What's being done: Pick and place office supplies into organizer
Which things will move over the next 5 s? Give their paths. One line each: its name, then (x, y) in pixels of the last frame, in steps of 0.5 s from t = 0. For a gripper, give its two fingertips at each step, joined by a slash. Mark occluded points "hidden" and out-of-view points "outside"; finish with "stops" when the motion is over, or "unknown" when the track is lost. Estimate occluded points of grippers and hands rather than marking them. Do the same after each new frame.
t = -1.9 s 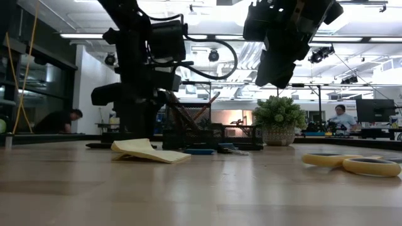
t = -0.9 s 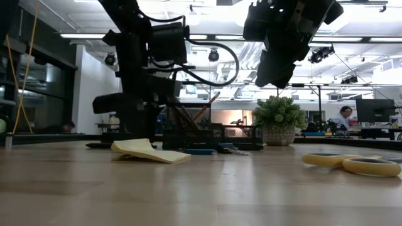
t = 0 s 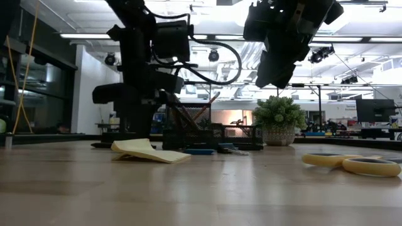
black pen: (124, 146) (124, 146) (124, 146) (124, 146) (124, 146) (124, 146) (123, 146) (122, 146) (120, 146) (115, 148) (105, 149)
robot's left gripper: (145, 143)/(145, 143) (140, 135)/(140, 135) (140, 139)/(140, 139) (141, 137)/(141, 137) (142, 137)/(142, 137) (149, 135)/(145, 136) (147, 146)/(141, 149) (147, 151)/(142, 152) (146, 151)/(145, 151) (141, 143)/(141, 143) (149, 119)/(149, 119)
robot's right gripper: (257, 85)/(257, 86) (260, 87)/(260, 88) (262, 87)/(262, 88) (263, 88)/(263, 89) (261, 87)/(261, 87) (261, 87)/(260, 87) (259, 86)/(259, 86) (259, 86)/(259, 86) (259, 85)/(259, 86) (260, 86)/(260, 87) (265, 89)/(264, 89)

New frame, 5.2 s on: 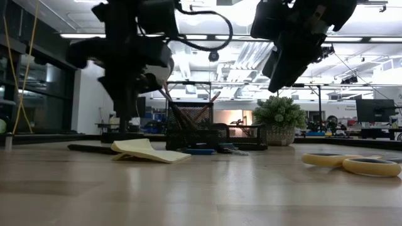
black pen: (100, 149) (100, 149) (99, 149) (98, 149) (95, 150) (85, 150) (76, 150) (72, 151) stops
robot's left gripper: (130, 121)/(130, 121) (128, 126)/(119, 126) (117, 154)/(105, 155) (114, 164)/(101, 165) (111, 164)/(109, 164) (115, 153)/(115, 153) (126, 131)/(125, 131) (72, 144)/(68, 143) (87, 147)/(70, 149) (93, 155)/(79, 156) (85, 162)/(84, 163)

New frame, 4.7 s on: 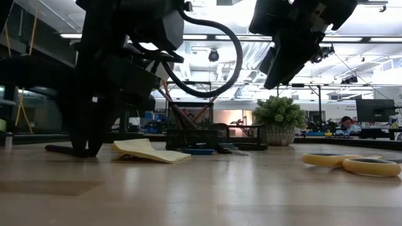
black pen: (71, 151) (71, 151) (63, 143) (57, 148) (55, 151) (55, 151) (55, 151) (54, 151) (52, 151) (35, 153) (20, 153)
robot's left gripper: (90, 160)/(80, 160) (85, 163)/(83, 163) (83, 157)/(83, 157) (79, 150)/(79, 150) (74, 149)/(74, 149) (73, 149)/(73, 149) (81, 149)/(64, 148) (75, 156)/(54, 155) (72, 156)/(53, 156) (64, 159)/(60, 158) (34, 171)/(18, 169)

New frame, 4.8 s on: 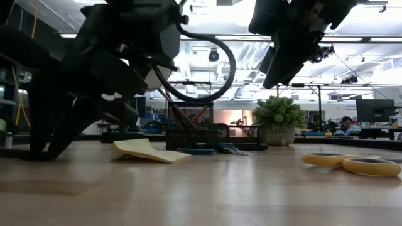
black pen: (23, 154) (16, 151) (10, 148) (26, 154) (26, 154) (26, 154) (26, 154) (27, 153) (29, 153) (41, 144) (98, 106)
robot's left gripper: (37, 168)/(22, 165) (25, 171)/(23, 170) (24, 153)/(24, 153) (41, 141)/(41, 141) (51, 143)/(43, 141) (39, 161)/(25, 159) (42, 162)/(30, 161) (49, 163)/(39, 162) (46, 160)/(43, 160) (54, 145)/(53, 145) (111, 103)/(111, 103)
robot's right gripper: (265, 87)/(265, 87) (265, 87)/(264, 88) (265, 87)/(264, 88) (265, 87)/(264, 88) (265, 87)/(264, 88) (262, 86)/(262, 86) (261, 85)/(261, 85) (260, 85)/(260, 86) (261, 86)/(260, 86) (273, 95)/(273, 96) (287, 102)/(287, 103)

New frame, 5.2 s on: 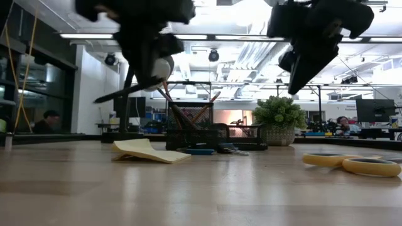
black pen: (129, 90) (179, 75) (220, 66) (223, 77) (215, 82) (210, 95) (213, 96) (213, 98) (212, 101) (209, 105) (202, 115)
robot's left gripper: (145, 85)/(145, 85) (206, 50)/(206, 50) (229, 57)/(229, 57) (233, 62)/(233, 62) (226, 67)/(226, 67) (221, 75)/(221, 75) (221, 80)/(221, 80) (219, 81)/(221, 80) (221, 82)/(223, 82) (219, 88)/(220, 88) (213, 100)/(214, 100)
robot's right gripper: (291, 96)/(291, 96) (289, 84)/(289, 84) (289, 84)/(288, 84) (291, 83)/(291, 83) (291, 83)/(290, 83) (290, 83)/(290, 83) (290, 83)/(290, 83) (289, 82)/(289, 83) (287, 80)/(287, 80) stops

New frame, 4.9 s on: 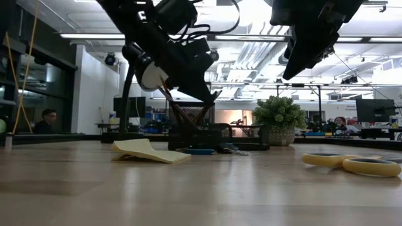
robot's left gripper: (212, 101)/(214, 101) (199, 94)/(201, 94) (184, 44)/(186, 42) (117, 16)/(114, 10) (67, 62)/(62, 59) (71, 62)/(64, 61) (75, 60)/(67, 60) (77, 56)/(70, 55) (78, 54)/(71, 53) (81, 51)/(74, 50) (82, 50)/(75, 49)
robot's right gripper: (285, 79)/(285, 79) (285, 79)/(285, 79) (341, 124)/(340, 124) (328, 79)/(325, 80) (305, 120)/(289, 123) (304, 148)/(289, 147) (307, 137)/(291, 138) (303, 139)/(284, 138) (307, 137)/(288, 138) (318, 151)/(296, 151) (326, 171)/(302, 167)

